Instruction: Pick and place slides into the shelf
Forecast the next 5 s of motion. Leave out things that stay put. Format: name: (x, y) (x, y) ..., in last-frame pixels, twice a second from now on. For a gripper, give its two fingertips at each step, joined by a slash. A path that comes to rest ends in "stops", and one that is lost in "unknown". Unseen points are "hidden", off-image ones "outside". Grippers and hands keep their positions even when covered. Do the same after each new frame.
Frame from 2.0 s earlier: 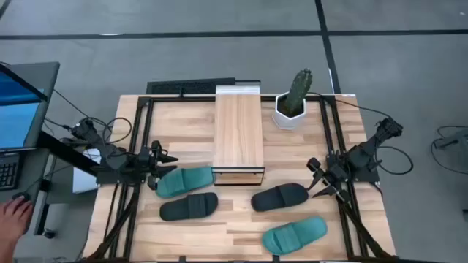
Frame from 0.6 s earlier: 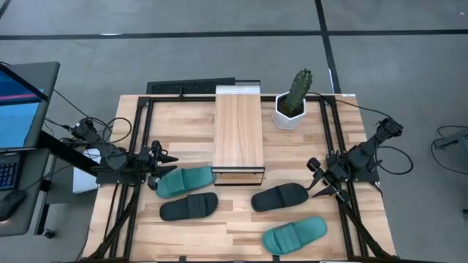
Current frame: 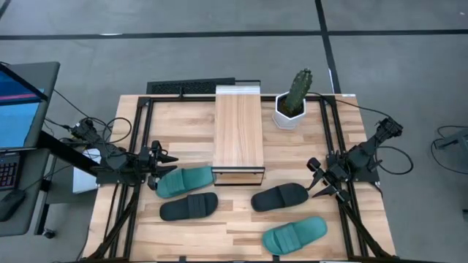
robot's left gripper: (179, 161)/(178, 167) (178, 160)/(178, 166) (179, 160)/(178, 165) (173, 170)/(169, 174) (155, 209)/(154, 210) (157, 211)/(157, 212) (162, 218)/(165, 219) (163, 219)/(169, 219) (157, 214)/(163, 215) (160, 210)/(167, 211) (162, 212)/(168, 212)

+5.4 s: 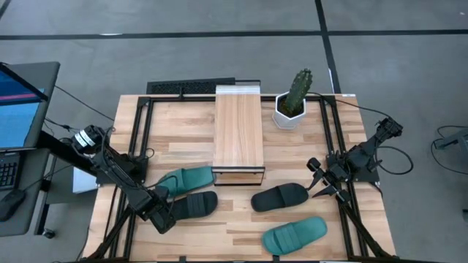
black slide sandal: (189, 206) (189, 207) (194, 220) (200, 228) (204, 197) (218, 167) (225, 140) (230, 138) (236, 142) (238, 141) (239, 149)
robot's left gripper: (163, 209)/(169, 210) (166, 210)/(167, 210) (168, 218)/(168, 218) (173, 222)/(173, 222) (174, 193)/(174, 193) (188, 158)/(188, 158) (195, 138)/(195, 138) (208, 138)/(208, 138) (209, 142)/(209, 142) (209, 139)/(209, 139) (210, 146)/(210, 146)

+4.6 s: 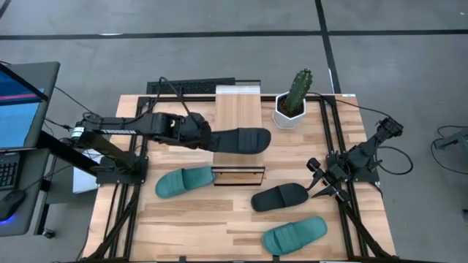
black slide sandal: (238, 141) (239, 150) (238, 153) stops
robot's left gripper: (208, 140)/(208, 140) (210, 148)/(210, 148) (210, 152)/(210, 152) (208, 151)/(210, 152) (207, 151)/(209, 152) (207, 152)/(209, 153) (205, 149)/(212, 153) (203, 128)/(210, 133) (187, 151)/(192, 159) (186, 179)/(190, 187) (189, 184)/(192, 192)
robot's right gripper: (311, 197)/(306, 192) (311, 197)/(306, 192) (311, 197)/(306, 192) (311, 197)/(306, 192) (311, 197)/(306, 192) (311, 197)/(306, 192) (311, 197)/(306, 192) (311, 197)/(306, 192) (311, 197)/(306, 192) (308, 193)/(304, 188) (312, 188)/(308, 183)

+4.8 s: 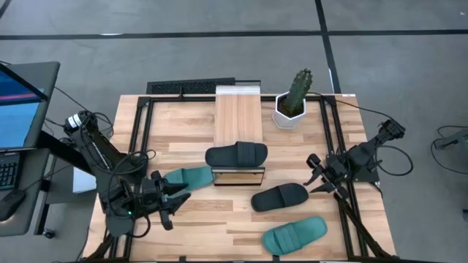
black slide sandal: (280, 197) (280, 197) (280, 197) (280, 197) (280, 197) (280, 197) (279, 197) (278, 197) (274, 203) (272, 212) (270, 211)
robot's left gripper: (189, 185)/(191, 193) (203, 191)/(204, 199) (210, 195)/(210, 204) (210, 200)/(209, 209) (209, 202)/(208, 212) (209, 203)/(208, 212) (209, 203)/(208, 213) (209, 203)/(208, 213) (209, 203)/(208, 213) (209, 203)/(208, 212) (215, 212)/(215, 218)
robot's right gripper: (309, 192)/(305, 187) (315, 186)/(310, 182) (304, 189)/(301, 188) (301, 197)/(300, 196) (297, 195)/(298, 195) (296, 194)/(297, 193) (293, 195)/(294, 195) (290, 196)/(291, 195) (287, 201)/(287, 201) (287, 210)/(287, 210) (287, 207)/(287, 207)

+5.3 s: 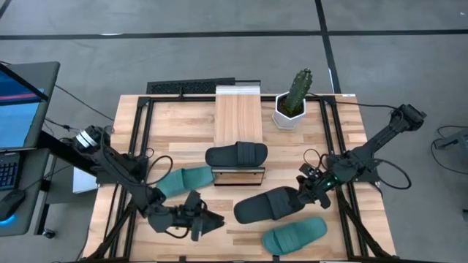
black slide sandal: (270, 205) (271, 208) (272, 208) (272, 208) (270, 209) (269, 209) (266, 204) (264, 200) (264, 200) (260, 198) (244, 182)
robot's left gripper: (225, 219)/(225, 223) (228, 218)/(229, 223) (230, 215)/(232, 220) (234, 210)/(235, 215) (235, 210)/(237, 215) (235, 210)/(236, 215) (235, 211)/(236, 216) (238, 206)/(240, 209) (239, 207)/(239, 208) (237, 211)/(237, 211) (220, 196)/(221, 197)
robot's right gripper: (289, 204)/(289, 204) (292, 206)/(292, 206) (293, 207)/(293, 207) (292, 207)/(292, 207) (290, 207)/(290, 207) (291, 208)/(291, 208) (287, 203)/(287, 203) (284, 199)/(284, 199) (284, 199)/(283, 198) (289, 203)/(284, 199) (299, 197)/(292, 193)

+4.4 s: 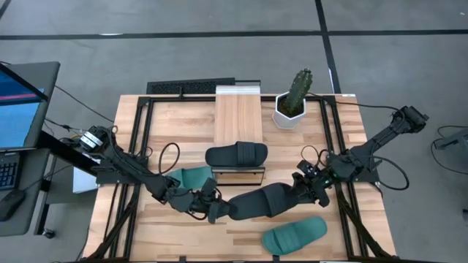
black slide sandal: (263, 202) (247, 185) (231, 169) (225, 146) (226, 127) (228, 118) (230, 113) (231, 111) (232, 118) (233, 124) (233, 129)
robot's left gripper: (238, 210)/(239, 211) (223, 200)/(224, 201) (206, 177)/(206, 178) (193, 152)/(193, 152) (203, 132)/(203, 132) (203, 116)/(203, 116) (210, 113)/(210, 112) (209, 112)/(209, 111) (210, 118)/(210, 117) (211, 126)/(212, 126) (212, 130)/(213, 130)
robot's right gripper: (287, 203)/(283, 198) (297, 199)/(291, 195) (300, 195)/(294, 191) (292, 192)/(290, 188) (292, 188)/(292, 184) (291, 184)/(291, 181) stops

